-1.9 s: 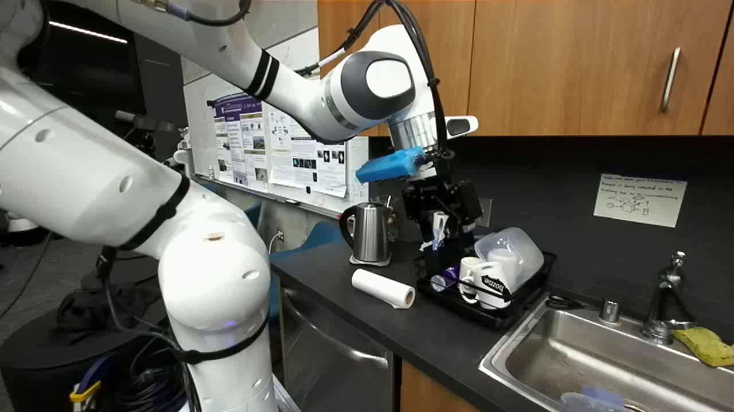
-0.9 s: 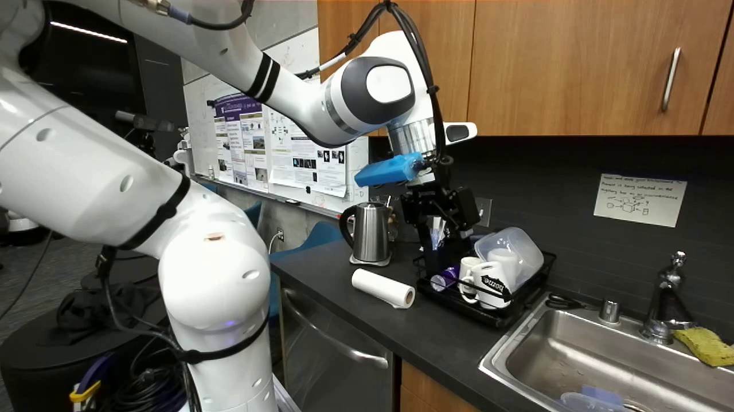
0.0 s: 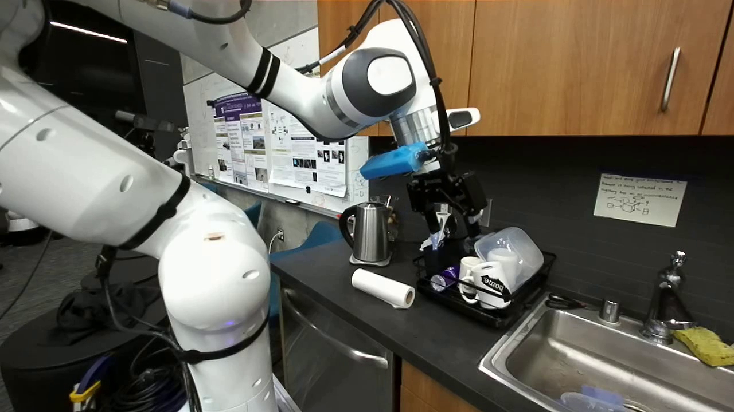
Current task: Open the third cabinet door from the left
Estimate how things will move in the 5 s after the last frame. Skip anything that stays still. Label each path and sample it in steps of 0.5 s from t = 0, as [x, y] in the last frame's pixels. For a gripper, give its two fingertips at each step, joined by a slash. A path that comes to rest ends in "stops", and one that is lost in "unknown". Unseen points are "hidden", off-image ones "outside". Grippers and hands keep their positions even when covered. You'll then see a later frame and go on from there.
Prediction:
gripper: [475, 238]/[438, 234] [500, 202]/[465, 199] [538, 159]/[503, 160] [569, 132]/[533, 138] [635, 86]/[590, 100] [670, 74]/[615, 93] [628, 115]/[578, 122] [626, 116]/[576, 123] [626, 116]/[576, 123] [673, 83]/[614, 96] outside/[693, 52]

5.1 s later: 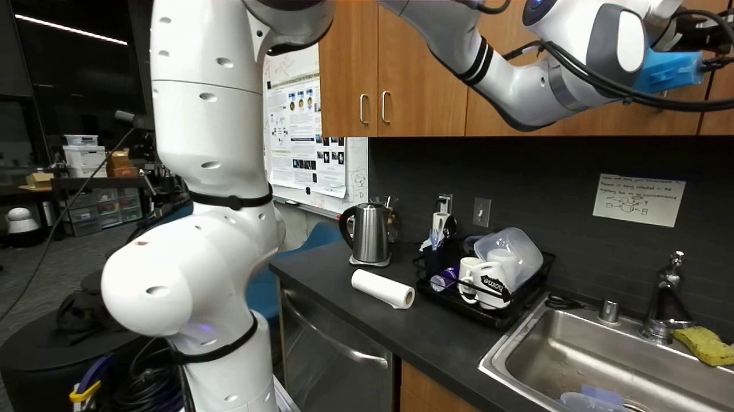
gripper: [729, 47]/[697, 56] [710, 61]/[709, 61] [716, 60]/[715, 60] [709, 73]/[708, 73] [723, 66]/[719, 66] outside/[705, 69] [713, 70]/[691, 75] [700, 73]/[699, 73] [721, 68]/[720, 69] [684, 65]/[683, 65] [607, 59]/[607, 59]

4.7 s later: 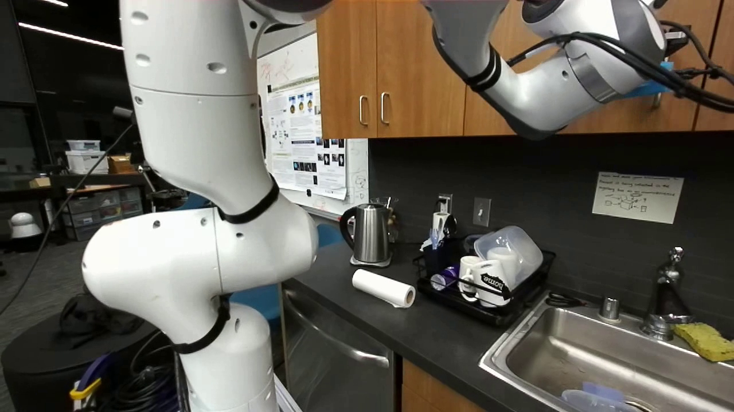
gripper: [654, 61]/[653, 61] [591, 63]/[591, 63] [579, 62]/[570, 65] [515, 74]/[493, 80] [517, 72]/[494, 78] [519, 71]/[494, 78] [536, 70]/[506, 77] [586, 78]/[550, 86] [619, 45]/[577, 61] [706, 7]/[642, 35] outside/[664, 60]

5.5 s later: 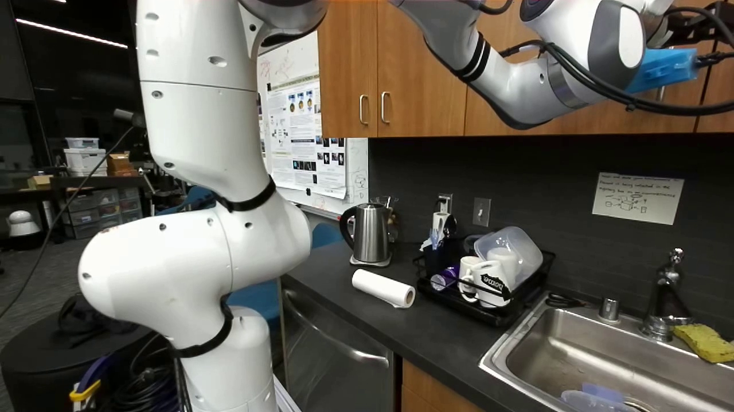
gripper: [729, 37]/[658, 59] [729, 37]/[659, 59] [729, 37]/[659, 59] [733, 40]/[662, 61] [727, 42]/[679, 55] [716, 39]/[700, 44] outside/[693, 37] outside/[678, 41] outside/[669, 53] [710, 57]/[645, 72] [716, 56]/[649, 71]

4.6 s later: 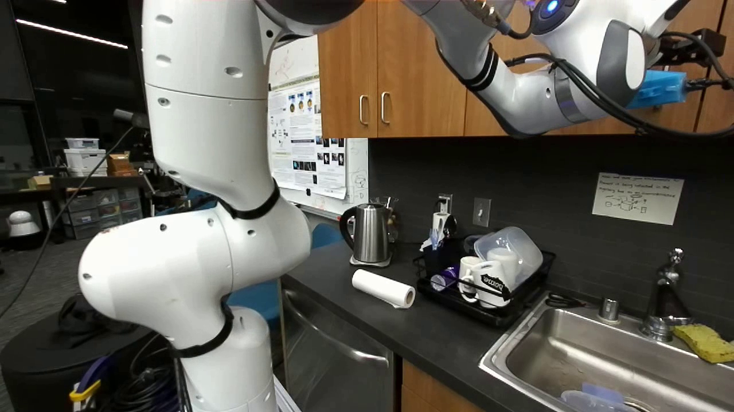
gripper: [706, 61]/[641, 75] [718, 53]/[650, 68] [724, 40]/[655, 54] [706, 50]/[664, 57] [678, 57]/[667, 59] stops

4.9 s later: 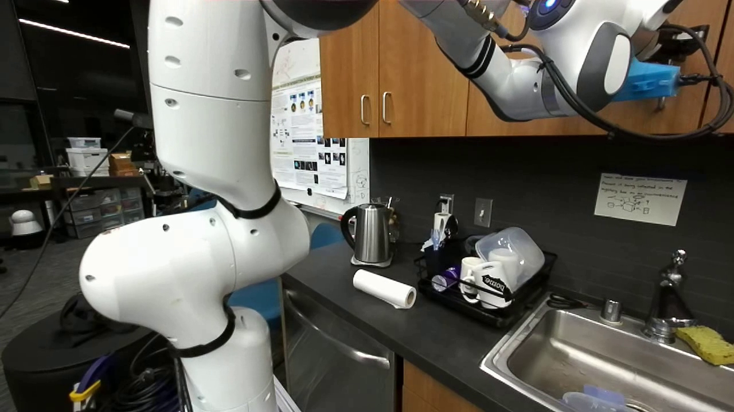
wooden cabinet door with metal handle: [594, 66] [594, 66] [594, 66] [594, 66] [588, 67] [575, 67] [565, 66] [563, 66] [568, 66] [583, 66] [594, 66]
gripper: [683, 56]/[672, 58] [683, 55]/[672, 57] [684, 56]/[674, 58] [684, 57]/[673, 58] [676, 55]/[666, 56] [652, 51]/[643, 52] [605, 48]/[598, 49] [537, 80]/[524, 78] [513, 94]/[496, 91] [502, 86]/[487, 87] [467, 83]/[459, 86]

